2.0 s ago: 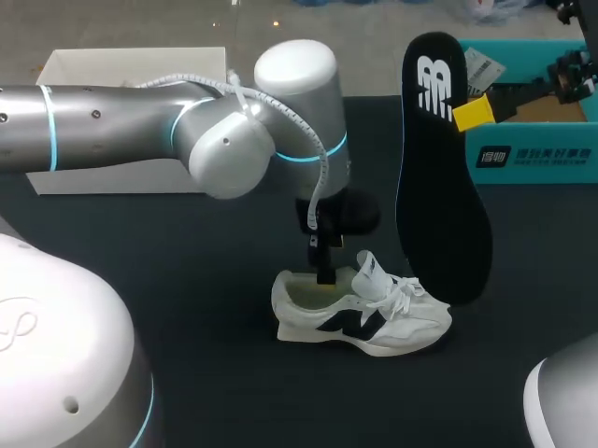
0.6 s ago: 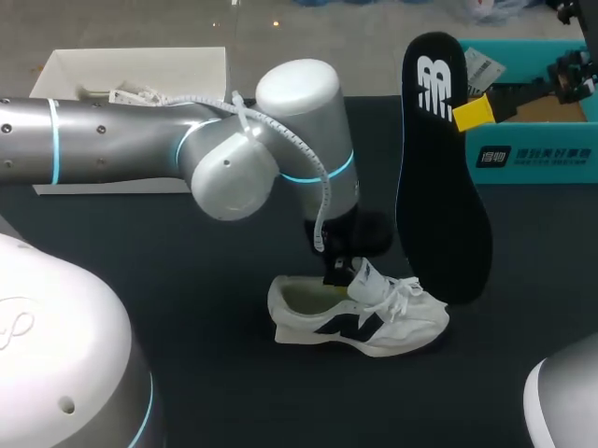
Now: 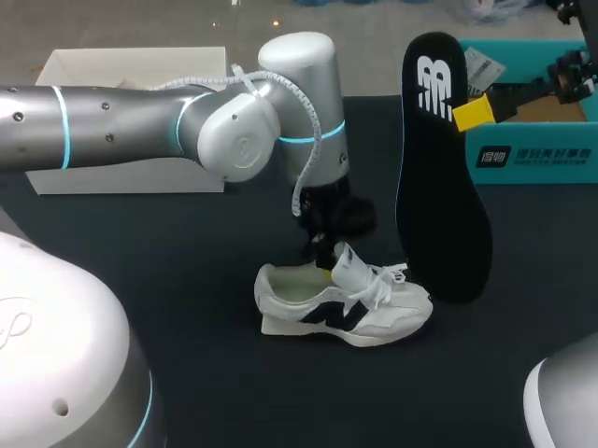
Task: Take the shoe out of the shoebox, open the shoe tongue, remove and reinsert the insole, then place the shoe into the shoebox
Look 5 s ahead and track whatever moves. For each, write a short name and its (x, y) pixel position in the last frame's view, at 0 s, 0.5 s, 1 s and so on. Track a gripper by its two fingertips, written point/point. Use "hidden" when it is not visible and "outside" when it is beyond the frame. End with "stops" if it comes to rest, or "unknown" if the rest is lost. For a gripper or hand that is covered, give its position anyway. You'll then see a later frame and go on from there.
white sneaker: (342, 301) (325, 293) (307, 284) (299, 282) (304, 281) (311, 285) (314, 290) (321, 294) stops
robot's left gripper: (334, 276)/(333, 278) (319, 261)/(317, 261) (315, 254)/(312, 253) (311, 252)/(308, 252) (315, 252)/(312, 252) (319, 260)/(316, 259) (327, 267)/(324, 266) (336, 277)/(334, 276) (341, 277)/(339, 276) (351, 279)/(335, 273) (371, 253)/(322, 242)

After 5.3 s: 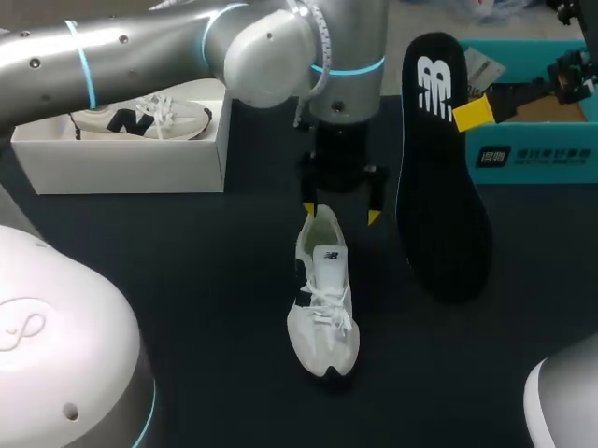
black and blue insole: (441, 174) (454, 130) (460, 106) (456, 102) (448, 96) (434, 91) (431, 85) (404, 101) (370, 122) (354, 127) (351, 146)
robot's left gripper: (368, 221)/(318, 216) (351, 190)/(301, 194) (325, 180)/(280, 186) (312, 179)/(280, 186) (310, 141)/(288, 164) (294, 129)/(288, 169) (293, 128)/(288, 168) (290, 105)/(290, 146) (287, 91)/(289, 134) (285, 96)/(288, 138) (281, 96)/(285, 139)
robot's right gripper: (457, 124)/(458, 123) (474, 61)/(475, 61) (493, 45)/(493, 46) (492, 47)/(493, 47) (478, 39)/(479, 40) (462, 37)/(462, 38) (463, 34)/(463, 35) (436, 43)/(436, 44) (385, 82)/(386, 82) (376, 73)/(377, 74) (376, 89)/(376, 89)

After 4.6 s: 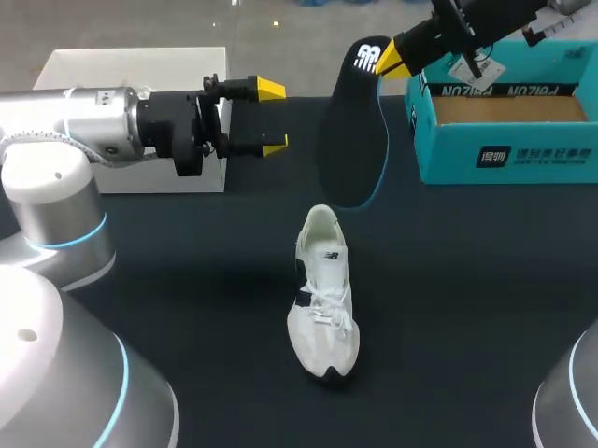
black and blue insole: (354, 125) (350, 151) (335, 182) (315, 175) (305, 170) (311, 167) (314, 164) (311, 160) (304, 158) stops
robot's left gripper: (284, 95)/(287, 138) (281, 97)/(286, 141) (290, 118)/(294, 161) (297, 120)/(308, 163) (305, 135)/(310, 159) (308, 146)/(310, 161) (311, 154)/(311, 157) (307, 153)/(307, 156) (296, 151)/(297, 154) stops
robot's right gripper: (377, 73)/(377, 74) (371, 99)/(372, 100) (364, 138)/(365, 139) (344, 140)/(344, 141) (335, 132)/(335, 133) (339, 130)/(339, 131) (341, 127)/(342, 129) (359, 118)/(375, 156) (383, 122)/(403, 167) (408, 168)/(438, 190) (434, 164)/(474, 185)

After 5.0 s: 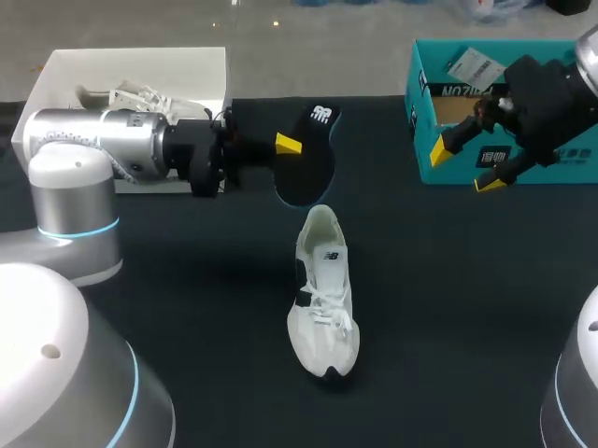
black and blue insole: (306, 156) (305, 155) (303, 154) (304, 148) (306, 137) (308, 127) (307, 117) (305, 115) (302, 126) (299, 138) (296, 152)
robot's left gripper: (300, 150)/(300, 153) (294, 151)/(294, 154) (295, 152)/(295, 155) (300, 143)/(300, 146) (293, 138)/(294, 142) (297, 126)/(298, 130) (296, 122)/(296, 126) (295, 116)/(295, 119) (291, 126)/(290, 127) (293, 127)/(292, 126) (288, 134)/(286, 132)
robot's right gripper: (434, 164)/(474, 185) (437, 168)/(476, 188) (441, 175)/(473, 197) stops

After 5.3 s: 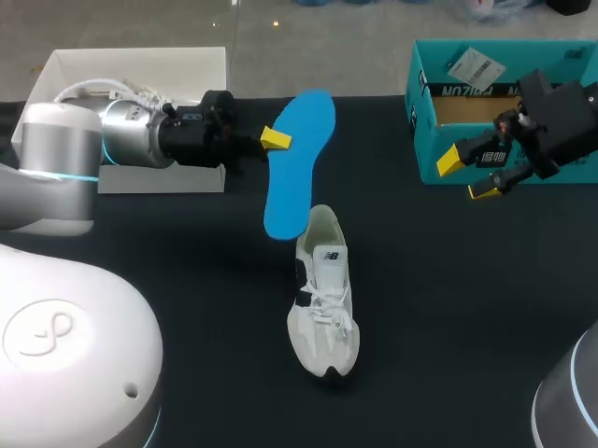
black and blue insole: (296, 162) (297, 164) (296, 167) (306, 169) (311, 166) (313, 167) (312, 170) (310, 173) (309, 175) (306, 175) (301, 174)
robot's left gripper: (290, 147)/(289, 144) (289, 149)/(289, 146) (286, 152)/(286, 149) (298, 154)/(298, 151) (302, 151)/(302, 148) (306, 149)/(306, 146) (305, 155)/(305, 152) (299, 156)/(299, 153) (302, 158)/(302, 155) (297, 156)/(296, 153) (292, 158)/(292, 155)
robot's right gripper: (440, 173)/(469, 192) (432, 163)/(471, 181) (413, 140)/(455, 159) (388, 136)/(438, 146) (351, 127)/(407, 134) (332, 124)/(393, 127) (306, 139)/(367, 152) (296, 134)/(356, 147) (275, 134)/(335, 145) (278, 136)/(337, 147) (324, 127)/(377, 150)

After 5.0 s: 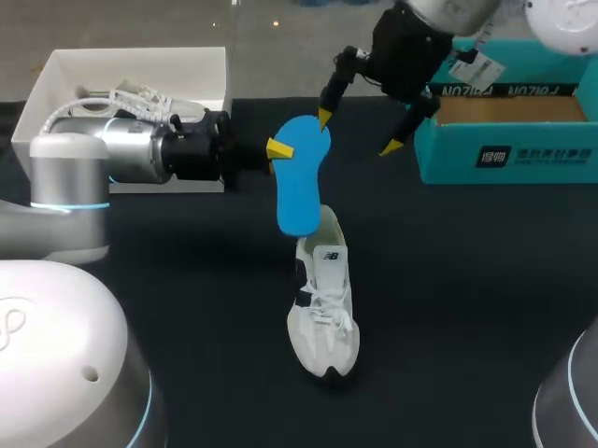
black and blue insole: (301, 174) (299, 172) (297, 172) (300, 169) (300, 170) (304, 173) (303, 175) (306, 166) (316, 154) (311, 139) (306, 134)
robot's left gripper: (292, 158)/(292, 155) (291, 156)/(290, 153) (288, 156)/(287, 153) (292, 153)/(291, 150) (292, 154)/(291, 151) (296, 156)/(296, 153) (295, 160)/(295, 158) (296, 152)/(296, 151) (307, 151)/(307, 152) (301, 141)/(301, 144) (297, 137)/(297, 141)
robot's right gripper: (324, 127)/(377, 150) (361, 132)/(403, 161) (411, 130)/(436, 172) (410, 129)/(414, 178) (422, 134)/(404, 179) (425, 131)/(415, 175) stops

